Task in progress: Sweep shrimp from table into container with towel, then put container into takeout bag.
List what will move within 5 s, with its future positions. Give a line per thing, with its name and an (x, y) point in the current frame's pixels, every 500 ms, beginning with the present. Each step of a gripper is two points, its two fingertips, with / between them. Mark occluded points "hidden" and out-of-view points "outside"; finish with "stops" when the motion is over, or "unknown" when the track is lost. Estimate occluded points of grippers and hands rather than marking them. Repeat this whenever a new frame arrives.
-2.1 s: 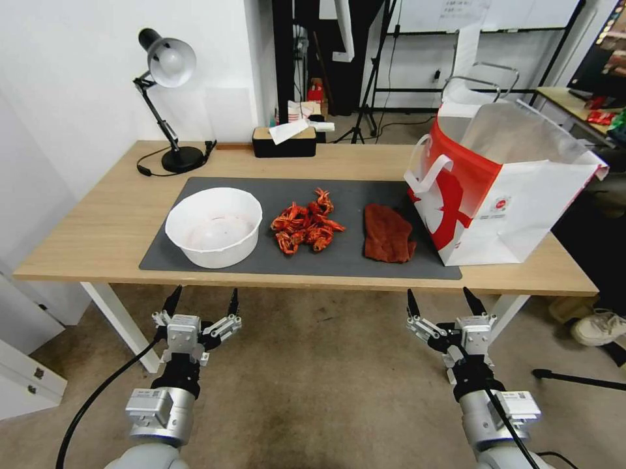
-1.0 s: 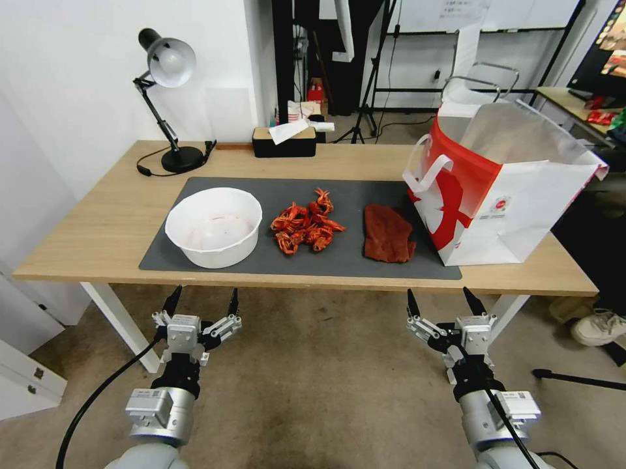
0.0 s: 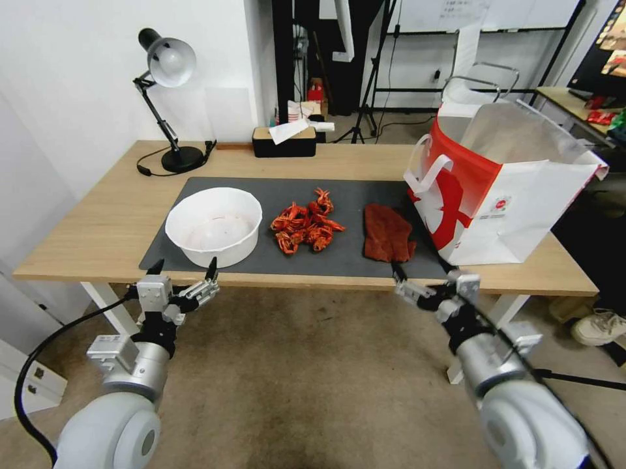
white plastic bowl: (214, 227) (214, 227) (214, 227) (214, 227) (214, 227) (214, 227) (216, 224) (201, 208) (218, 229) (249, 327) (247, 367)
robot's left gripper: (164, 264)/(214, 262) (162, 264)/(213, 263) (194, 192)/(233, 223) (208, 217)/(201, 264) (209, 230)/(196, 273) (204, 233)/(193, 272) (204, 244)/(199, 262) (197, 252)/(197, 252) (188, 258)/(188, 258) (213, 334)/(213, 334) (204, 404)/(204, 404)
robot's right gripper: (441, 257)/(395, 258) (443, 254)/(398, 255) (432, 261)/(387, 265) (438, 265)/(393, 268) (437, 267)/(391, 271) (434, 270)/(389, 274) (434, 273)/(389, 277) (433, 273)/(388, 277) (429, 274)/(384, 278) (436, 275)/(390, 279) (436, 274)/(390, 278)

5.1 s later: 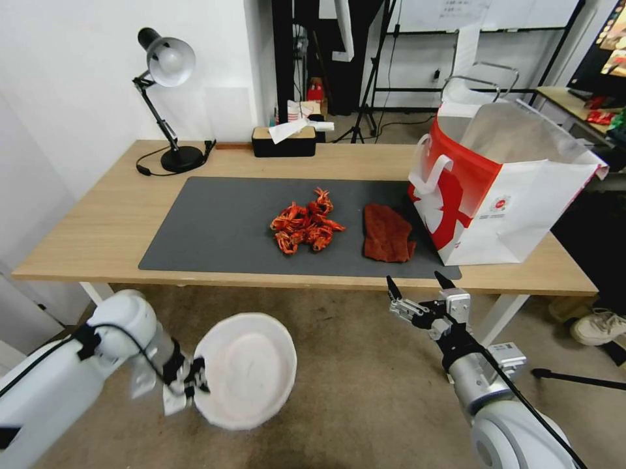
white plastic bowl: (246, 371) (253, 357) (260, 343) (267, 328) (268, 330) (267, 332) (266, 332) (265, 331) (264, 330) (265, 333) (267, 337)
reddish-brown towel: (387, 234) (387, 234) (387, 234) (387, 234) (387, 234) (387, 234) (380, 218) (372, 200) (364, 181) (352, 177) (339, 177)
robot's left gripper: (206, 393)/(206, 393) (223, 352)/(222, 352) (233, 344)/(233, 344) (233, 345)/(233, 345) (234, 346)/(234, 346) (233, 349)/(233, 350) (233, 354)/(233, 354) (236, 353)/(236, 353) (233, 351)/(233, 351) (232, 349)/(232, 349) (231, 355)/(231, 355)
robot's right gripper: (436, 273)/(390, 278) (432, 272)/(387, 276) (407, 242)/(364, 246) (423, 207)/(380, 209) (421, 222)/(381, 223) (408, 230)/(371, 232) (395, 233)/(377, 234) (383, 226)/(381, 226) (371, 188)/(370, 189) (356, 166)/(355, 167) (347, 178)/(346, 180)

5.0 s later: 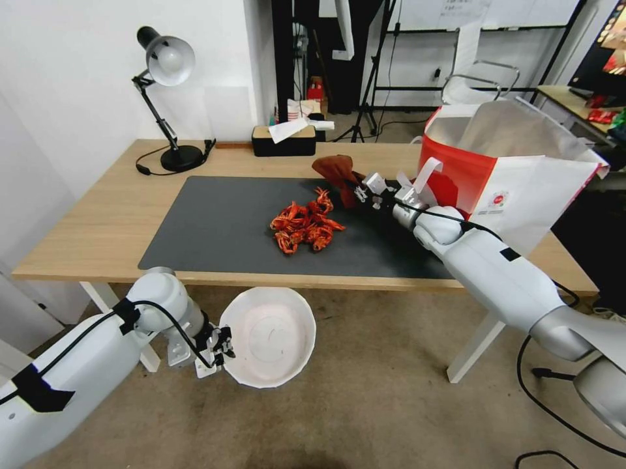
white plastic bowl: (267, 337) (277, 335) (285, 323) (286, 319) (283, 320) (284, 318) (285, 314) (286, 315) stops
pile of red shrimp: (305, 225) (305, 225) (305, 225) (305, 225) (305, 225) (304, 227) (302, 229) (298, 235) (294, 241) (291, 249) (288, 258)
reddish-brown towel: (339, 177) (339, 182) (340, 182) (334, 184) (328, 189) (325, 196) (321, 203) (318, 211) (314, 219) (313, 228) (312, 235)
robot's left gripper: (231, 355)/(231, 355) (240, 356)/(240, 356) (253, 333)/(252, 333) (251, 335)/(251, 335) (249, 337)/(248, 337) (246, 334)/(246, 334) (249, 332)/(249, 332) (249, 332)/(249, 332) stops
robot's right gripper: (347, 178)/(346, 180) (348, 183)/(347, 184) (350, 183)/(349, 184) (344, 187)/(343, 188) (337, 192)/(336, 193) (334, 199)/(333, 200) (331, 207)/(330, 209) (324, 215)/(324, 216) (322, 224)/(322, 226) (321, 234)/(320, 236) (322, 244)/(322, 245)

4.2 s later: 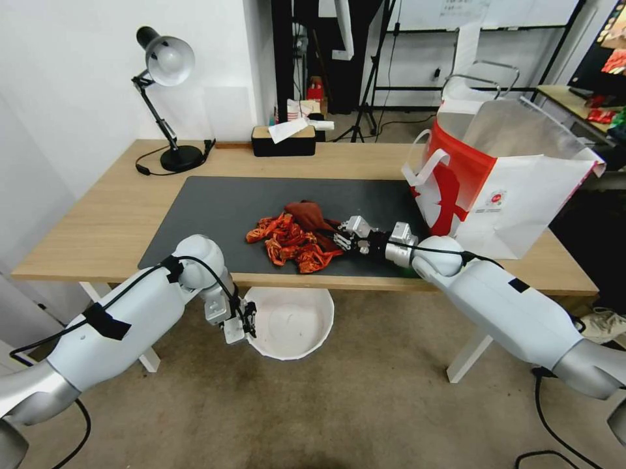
white plastic bowl: (289, 317) (289, 317) (289, 317) (289, 317) (287, 317) (285, 317) (279, 315) (278, 315) (277, 315) (274, 316) (267, 318)
pile of red shrimp: (292, 243) (289, 252) (286, 261) (283, 269) (279, 276) (277, 283) (275, 288) (274, 290) (273, 292) (271, 293) (268, 295)
reddish-brown towel: (313, 223) (313, 231) (312, 239) (311, 246) (308, 254) (310, 263) (309, 268) (309, 271) (310, 275) (310, 271) (308, 240)
robot's left gripper: (253, 335)/(253, 335) (251, 336)/(251, 336) (252, 337)/(252, 337) (252, 335)/(252, 335) (251, 335)/(250, 335) (249, 335)/(249, 335) (243, 332)/(243, 332) (241, 332)/(241, 332) (241, 333)/(241, 333) (240, 333)/(240, 333) (236, 339)/(236, 339)
robot's right gripper: (320, 229)/(320, 230) (322, 239)/(322, 240) (322, 247)/(321, 248) (317, 252)/(317, 254) (315, 260)/(314, 261) (318, 269)/(317, 270) (318, 271)/(317, 273) (320, 276)/(319, 277) (323, 282)/(322, 284) (322, 283)/(321, 285) (321, 266)/(320, 267)

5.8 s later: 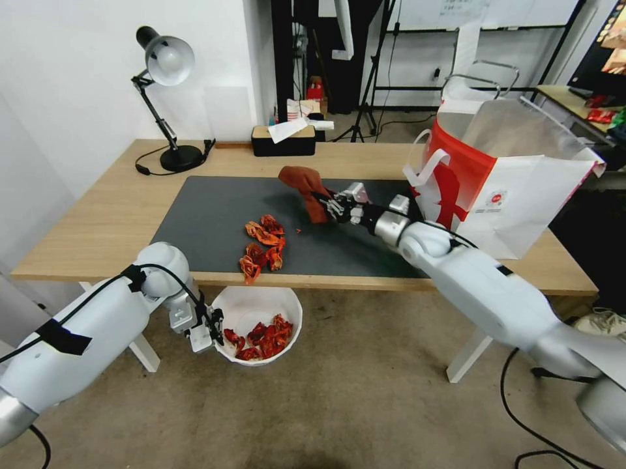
white plastic bowl: (256, 321) (252, 317) (247, 312) (244, 314) (244, 315) (244, 314) (244, 314) (243, 318) stops
pile of red shrimp: (262, 298) (260, 295) (257, 292) (255, 293) (255, 295) (253, 300) (251, 305) (250, 312) (248, 323) (246, 330) (244, 331)
reddish-brown towel: (306, 191) (301, 196) (288, 203) (272, 214) (265, 226) (264, 235) (262, 244) (259, 250) (253, 262) (245, 278) (238, 287)
robot's left gripper: (220, 343)/(220, 343) (217, 336)/(217, 336) (215, 332)/(215, 332) (209, 334)/(209, 334) (209, 334)/(209, 334) (210, 334)/(210, 334) (210, 334)/(210, 334) (209, 338)/(208, 338) (210, 341)/(210, 341) stops
robot's right gripper: (315, 192)/(314, 193) (309, 194)/(308, 195) (302, 200)/(301, 201) (277, 216)/(277, 218) (276, 228)/(276, 229) (274, 235)/(274, 237) (276, 245)/(275, 246) (271, 249)/(271, 251) (267, 260)/(267, 262) (257, 278)/(257, 280) (253, 287)/(253, 289)

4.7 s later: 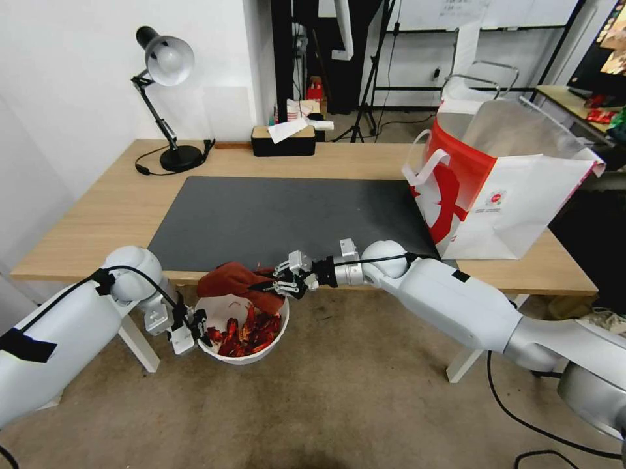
reddish-brown towel: (241, 285) (236, 288) (244, 238) (259, 214) (270, 231) (259, 251) (245, 276) (231, 300) (282, 265) (333, 230) (354, 223)
robot's right gripper: (253, 284)/(253, 286) (248, 288)/(247, 290) (244, 259)/(243, 261) (284, 205)/(283, 206) (280, 232)/(280, 234) (272, 254)/(272, 255) (254, 281)/(254, 282) (241, 299)/(240, 300) (263, 243)/(262, 244) (352, 212)/(350, 213) (368, 215)/(351, 218)

